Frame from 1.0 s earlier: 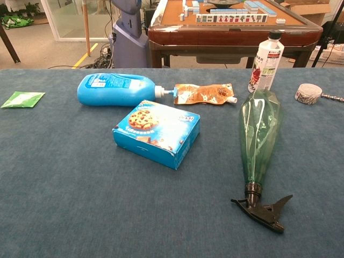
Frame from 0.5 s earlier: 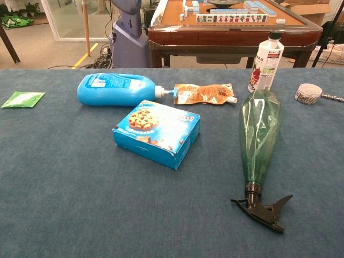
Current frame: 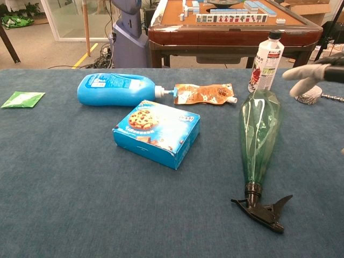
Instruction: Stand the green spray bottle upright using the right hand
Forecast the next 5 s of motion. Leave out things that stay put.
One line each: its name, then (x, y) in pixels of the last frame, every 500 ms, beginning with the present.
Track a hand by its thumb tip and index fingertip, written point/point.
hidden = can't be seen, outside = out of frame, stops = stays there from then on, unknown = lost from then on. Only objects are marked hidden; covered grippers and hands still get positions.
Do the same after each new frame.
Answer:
green spray bottle: (260, 149) (260, 149) (260, 149) (262, 149) (271, 140) (274, 137) (273, 137) (273, 137) (267, 129) (260, 111) (240, 86)
right robot hand: (342, 152)/(283, 76) (284, 173)/(231, 117) (276, 174)/(221, 127) (271, 171)/(219, 133) (268, 163)/(230, 127) (257, 156)/(221, 117) (260, 160)/(226, 130) (262, 161)/(238, 142) (250, 147)/(233, 129) (245, 110)/(239, 82) (246, 74)/(240, 53)

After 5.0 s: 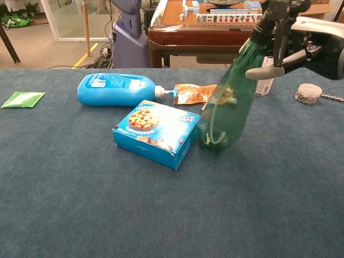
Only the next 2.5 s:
green spray bottle: (240, 86) (245, 85) (243, 92) (239, 91) (236, 90) (234, 90)
right robot hand: (246, 74)/(240, 53) (248, 69)/(235, 62) (250, 77)/(234, 68) (252, 85)/(233, 62) (260, 86)/(243, 49) (278, 89)/(256, 47)

